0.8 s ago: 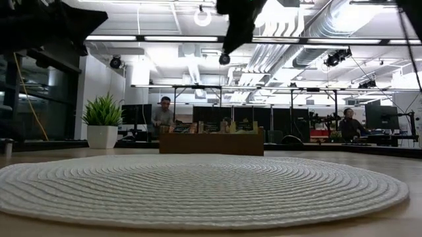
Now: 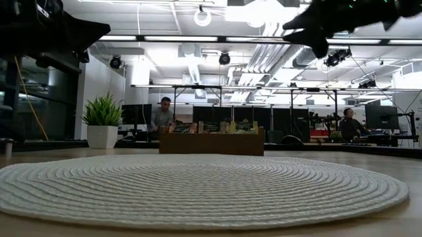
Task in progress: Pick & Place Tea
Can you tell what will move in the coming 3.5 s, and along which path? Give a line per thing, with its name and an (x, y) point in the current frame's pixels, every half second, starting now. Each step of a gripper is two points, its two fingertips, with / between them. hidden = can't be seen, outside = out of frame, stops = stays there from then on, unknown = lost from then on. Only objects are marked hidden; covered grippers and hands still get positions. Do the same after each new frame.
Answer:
robot's left gripper: (109, 30)/(109, 30) (111, 44)/(111, 44) (113, 45)/(113, 45) (114, 47)/(114, 47) stops
robot's right gripper: (280, 28)/(281, 38) (311, 20)/(306, 35) (334, 17)/(328, 33) (323, 49)/(320, 61) (320, 70)/(319, 79) (328, 65)/(323, 78) stops

